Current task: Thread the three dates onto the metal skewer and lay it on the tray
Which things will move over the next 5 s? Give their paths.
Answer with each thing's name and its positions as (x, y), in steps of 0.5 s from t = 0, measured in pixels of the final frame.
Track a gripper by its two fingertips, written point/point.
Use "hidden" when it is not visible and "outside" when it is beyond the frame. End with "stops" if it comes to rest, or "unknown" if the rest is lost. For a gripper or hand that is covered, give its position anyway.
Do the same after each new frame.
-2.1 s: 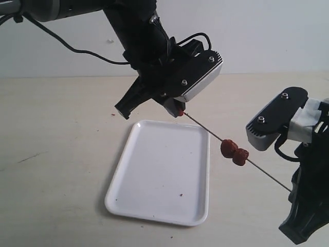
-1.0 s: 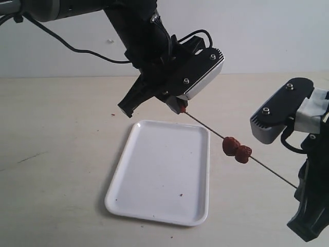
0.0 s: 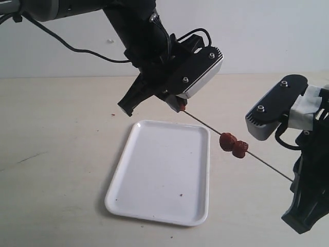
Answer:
thin metal skewer: (262, 161) (264, 161) (266, 162) (261, 166) (262, 164) (254, 162) (245, 157) (234, 151) (219, 137) stops
red date: (240, 149) (242, 149) (244, 149) (239, 155) (241, 152) (233, 149) (223, 143) (212, 136) (197, 122) (200, 124) (201, 125)
red date: (228, 142) (230, 142) (231, 142) (228, 148) (229, 144) (221, 141) (213, 136) (203, 129) (189, 117) (192, 118) (193, 119)
red date: (180, 105) (181, 106) (181, 107) (181, 106) (179, 106) (178, 106) (176, 104) (176, 103) (182, 108) (185, 109) (187, 110)
left gripper: (178, 112)/(186, 103) (178, 112)/(186, 104) (179, 113)/(187, 104) (178, 113)/(186, 104) (177, 112)/(185, 104) (175, 111)/(184, 103) (173, 110)/(181, 102) (173, 110)/(181, 101) (179, 114)/(187, 105) (182, 115)/(190, 107) (184, 116)/(192, 107)
right gripper: (297, 187)/(300, 183) (299, 187)/(302, 183) (301, 187)/(304, 183) (295, 191)/(299, 187) (297, 190)/(300, 186) (286, 187)/(289, 183) (276, 182)/(279, 178) (263, 175)/(266, 170) (244, 158)/(247, 154) stops

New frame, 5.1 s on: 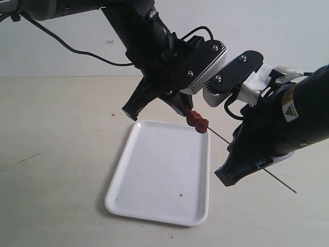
thin metal skewer: (218, 136) (218, 136) (218, 136) (218, 136) (226, 135) (237, 137) (196, 156) (165, 155) (164, 156) (163, 158) (161, 161)
red date: (202, 126) (202, 126) (202, 127) (204, 128) (213, 128) (222, 127) hidden hidden hidden hidden hidden
red date: (194, 119) (194, 120) (194, 120) (196, 121) (204, 122) (214, 121) hidden hidden hidden hidden hidden
red date: (187, 110) (187, 111) (188, 111) (187, 112) (196, 112) (207, 111) (189, 129) hidden hidden hidden hidden
left gripper: (185, 116)/(192, 108) (185, 116)/(192, 108) (185, 117)/(193, 109) (185, 121)/(197, 103) (184, 118)/(199, 93) (150, 100)/(160, 86) (82, 89)/(79, 71) (60, 103)/(53, 84) (58, 105)/(51, 86) (59, 104)/(51, 85) (53, 100)/(46, 80)
right gripper: (243, 156)/(246, 152) (243, 156)/(246, 152) (243, 156)/(246, 152) (242, 156)/(245, 152) (248, 154)/(251, 150) (255, 156)/(258, 152) (198, 167)/(203, 166) (158, 168)/(164, 169) (157, 171)/(162, 172) (154, 171)/(168, 175) (163, 163)/(185, 167)

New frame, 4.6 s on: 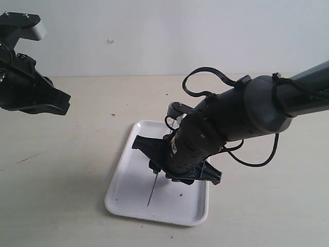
thin metal skewer: (162, 158) (161, 162) (161, 166) stops
left gripper: (59, 104)/(51, 85) (52, 98)/(45, 79) (45, 92)/(39, 73) (41, 89)/(35, 69) outside outside outside outside outside outside outside
right gripper: (153, 170)/(170, 176) (166, 162)/(188, 165) (178, 153)/(207, 153) (207, 145)/(235, 144) (259, 138)/(278, 137) (311, 131)/(320, 131) outside outside outside outside outside

